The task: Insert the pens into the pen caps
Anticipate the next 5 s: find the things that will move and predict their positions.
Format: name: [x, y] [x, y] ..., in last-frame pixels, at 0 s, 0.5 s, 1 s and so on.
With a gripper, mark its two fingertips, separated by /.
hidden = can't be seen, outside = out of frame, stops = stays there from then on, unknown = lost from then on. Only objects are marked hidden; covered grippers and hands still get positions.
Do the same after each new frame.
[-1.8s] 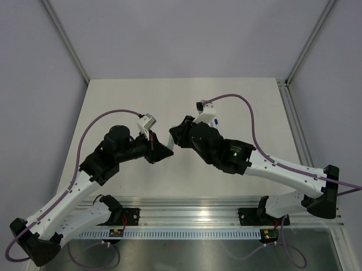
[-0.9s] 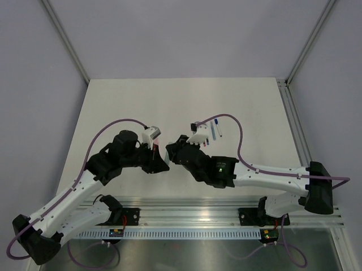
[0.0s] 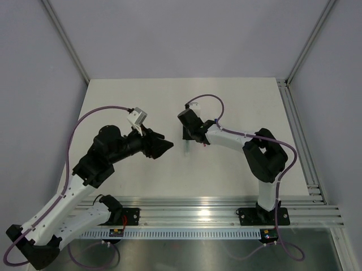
pale green highlighter with clear cap: [186, 145] [192, 141] [192, 141] [192, 141] [192, 141] [192, 141] [192, 141] [192, 141] [192, 141] hidden hidden
pink highlighter: hidden hidden hidden hidden hidden hidden hidden [183, 141] [183, 133] [175, 136] [173, 139]
translucent pink cap: hidden hidden hidden hidden hidden hidden hidden [186, 149] [187, 140] [180, 143] [178, 146]
robot's left gripper: [164, 137]/[172, 143] [160, 135]/[170, 141] [153, 131]/[164, 137] [142, 126]/[155, 131] [143, 126]/[156, 132] [144, 126]/[157, 131] [155, 128]/[159, 130] [165, 133]/[172, 137] [168, 134]/[175, 143] [168, 135]/[175, 147] [172, 139]/[177, 148]
robot's right gripper: [186, 135]/[189, 134] [188, 132]/[196, 132] [167, 140]/[177, 139] [151, 157]/[162, 154] [154, 155]/[160, 154] [164, 156]/[167, 155] [173, 159]/[177, 158] [187, 156]/[191, 155] [191, 144]/[195, 143] [182, 155]/[186, 154] [182, 155]/[185, 153]

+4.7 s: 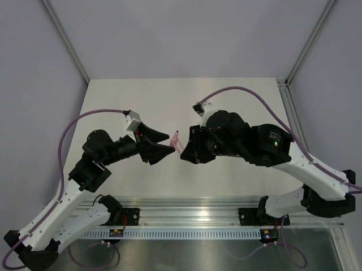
pink highlighter: [174, 140] [172, 139] [171, 137] [172, 138] [171, 139] [169, 143] [167, 148] [164, 154] [162, 159] hidden [180, 137]
translucent pink cap: [179, 147] [177, 145] [177, 141] [177, 133] [175, 130] [172, 137] [168, 145] [165, 151] [163, 156] hidden [179, 142]
robot's left gripper: [169, 137]/[175, 148] [174, 142]/[177, 147] [174, 143]/[176, 146] [175, 144]/[176, 146] [174, 145]/[175, 147] [172, 148]/[173, 150] [169, 153]/[170, 155] [166, 160]/[168, 162] [164, 165]/[166, 166] [166, 156]/[168, 158] [158, 138]/[168, 147]
robot's right gripper: [182, 155]/[186, 154] [181, 154]/[185, 153] [182, 147]/[186, 145] [182, 122]/[186, 121] [176, 117]/[179, 116] [171, 130]/[175, 129] [167, 136]/[171, 136] [163, 145]/[167, 144] [161, 148]/[165, 148] [158, 146]/[164, 145] [172, 137]/[177, 136]

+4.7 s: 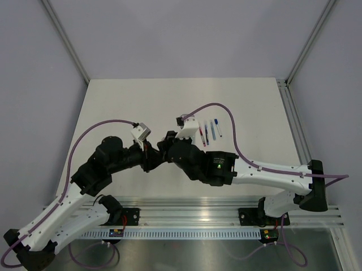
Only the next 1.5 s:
robot's left gripper: [166, 155]/[168, 157] [150, 130]/[165, 141] [140, 127]/[158, 135] [139, 126]/[158, 133]
robot's right gripper: [159, 143]/[165, 143] [177, 132]/[182, 132] [176, 136]/[181, 136] [179, 135]/[183, 135]

